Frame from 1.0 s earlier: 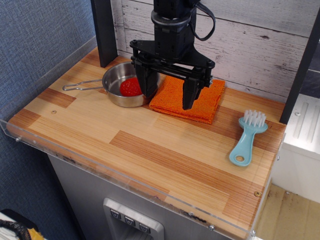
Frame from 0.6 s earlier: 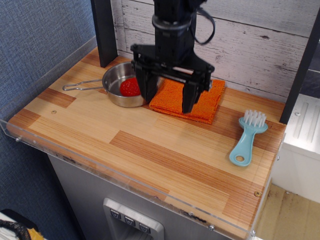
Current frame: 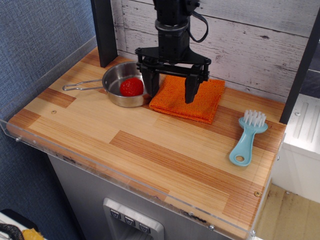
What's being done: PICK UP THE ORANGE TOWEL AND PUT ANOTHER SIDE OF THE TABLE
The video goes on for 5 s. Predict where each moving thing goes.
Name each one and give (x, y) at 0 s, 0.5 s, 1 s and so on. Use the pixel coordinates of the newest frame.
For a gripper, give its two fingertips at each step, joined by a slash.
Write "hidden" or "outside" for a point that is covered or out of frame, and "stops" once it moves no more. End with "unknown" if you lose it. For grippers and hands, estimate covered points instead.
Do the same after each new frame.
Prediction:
orange towel: (189, 96) (189, 96) (189, 96) (189, 96) (189, 98) (178, 119) (162, 147) (155, 157) stops
black robot gripper: (152, 97)/(189, 103) (163, 92)/(195, 100) (170, 95)/(202, 104) (167, 100)/(198, 109) (167, 103)/(197, 112) (154, 123)/(184, 135) (134, 150)/(165, 165) (123, 148)/(157, 164) (127, 97)/(165, 107) (122, 81)/(162, 90) (131, 82)/(170, 95)

